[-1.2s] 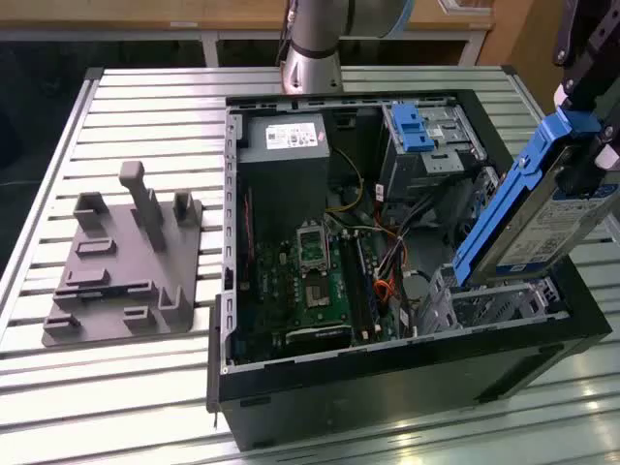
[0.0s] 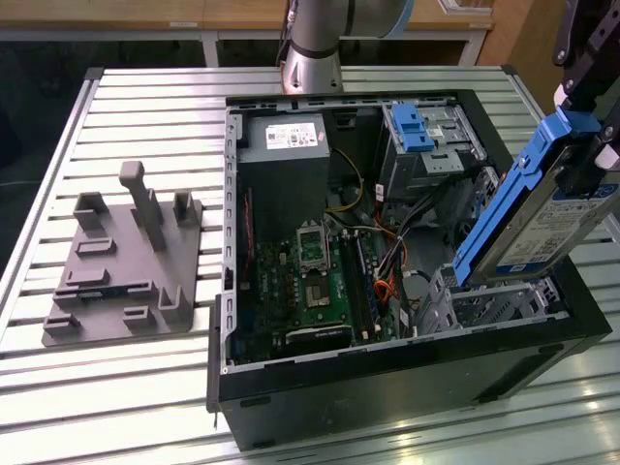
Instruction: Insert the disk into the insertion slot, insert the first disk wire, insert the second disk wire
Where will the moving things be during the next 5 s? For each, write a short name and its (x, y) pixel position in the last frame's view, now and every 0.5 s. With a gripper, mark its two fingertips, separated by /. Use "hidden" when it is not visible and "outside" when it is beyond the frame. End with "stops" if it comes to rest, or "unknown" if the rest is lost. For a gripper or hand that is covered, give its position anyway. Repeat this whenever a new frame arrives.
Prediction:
hard disk in blue caddy: (551, 201) (550, 198) (548, 195) (546, 191) (547, 190) (550, 190) (553, 190) (558, 190) (560, 188) (555, 181) (551, 181)
gripper: (549, 140)/(571, 164) (548, 138)/(570, 163) (545, 134)/(566, 159) (544, 131)/(564, 156) (545, 131)/(565, 156) (548, 130)/(569, 156) (551, 130)/(571, 156) (551, 130)/(572, 156) (560, 129)/(580, 154) (557, 125)/(577, 150) (549, 123)/(569, 147)

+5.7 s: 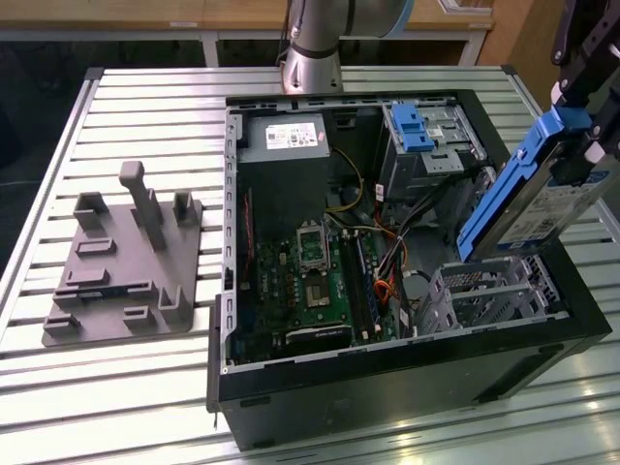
hard disk in blue caddy: (547, 186) (545, 191) (543, 195) (540, 199) (538, 202) (536, 203) (535, 205) (534, 207) (532, 211) (531, 214) (529, 216)
gripper: (547, 130)/(566, 154) (545, 135)/(563, 158) (542, 139)/(560, 163) (540, 144)/(558, 167) (538, 147)/(556, 171) (537, 149)/(555, 172) (536, 151)/(554, 174) (535, 153)/(553, 177) (534, 156)/(551, 179) (532, 159)/(549, 182) (531, 162)/(548, 185)

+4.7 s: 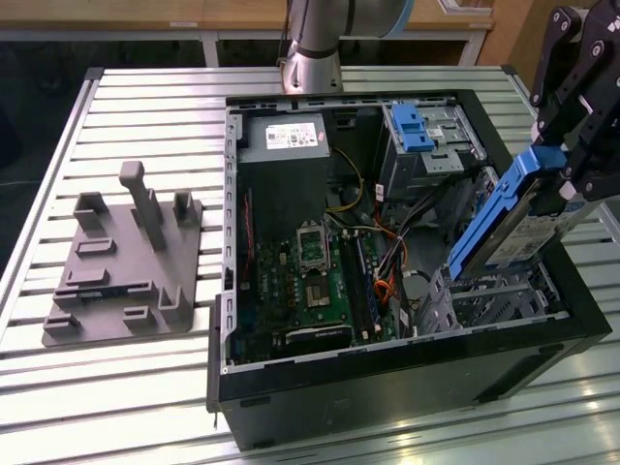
hard disk in blue caddy: (530, 215) (529, 217) (527, 219) (527, 221) (526, 222) (524, 225) (522, 227) (521, 228) (520, 230) stops
gripper: (532, 160)/(549, 183) (530, 163)/(547, 186) (530, 165)/(547, 188) (529, 166)/(546, 189) (528, 169)/(545, 191) (527, 171)/(544, 193) (526, 174)/(543, 196) (525, 174)/(542, 197) (523, 173)/(540, 195) (522, 175)/(538, 197) (520, 179)/(536, 201)

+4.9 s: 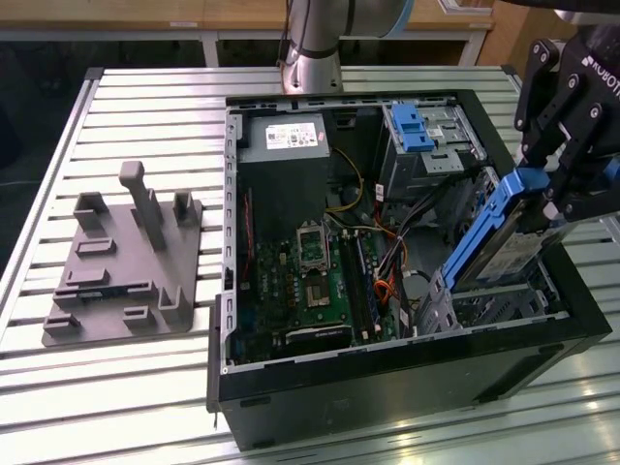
hard disk in blue caddy: (518, 232) (516, 236) (513, 240) (511, 244) (508, 249) (477, 290) (469, 300) stops
gripper: (520, 178)/(537, 200) (518, 182)/(534, 204) (516, 186)/(532, 208) (513, 191)/(529, 213) (511, 195)/(526, 217) (507, 193)/(529, 224) stops

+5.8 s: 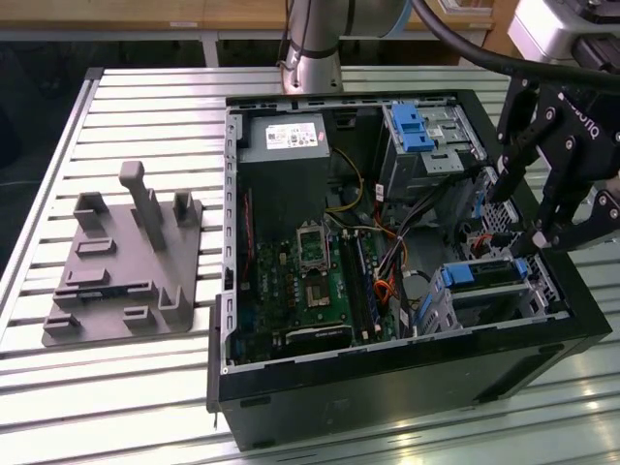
gripper: (504, 189)/(531, 225) (496, 178)/(523, 213) (501, 178)/(529, 211) (516, 185)/(546, 217) (528, 194)/(561, 224) (527, 196)/(556, 227) (523, 190)/(551, 220) (520, 184)/(546, 212) (528, 182)/(555, 209) (531, 184)/(560, 212) (531, 191)/(555, 214)

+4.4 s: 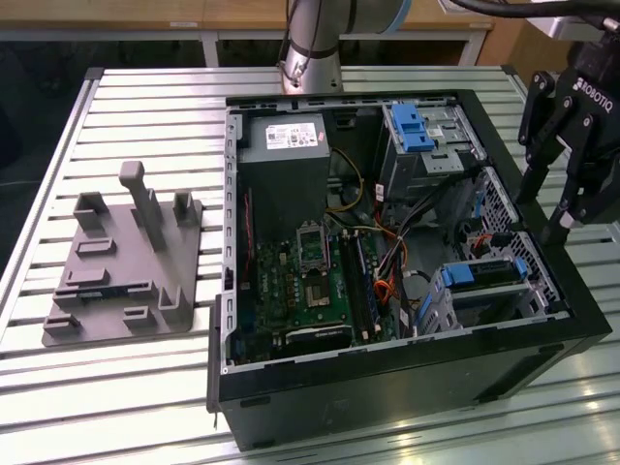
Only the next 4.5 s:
gripper: (532, 183)/(560, 211) (531, 190)/(556, 213) (533, 198)/(548, 213) (529, 200)/(545, 215) (520, 192)/(535, 206) (517, 194)/(531, 208) (514, 199)/(528, 213) (511, 203)/(524, 217) stops

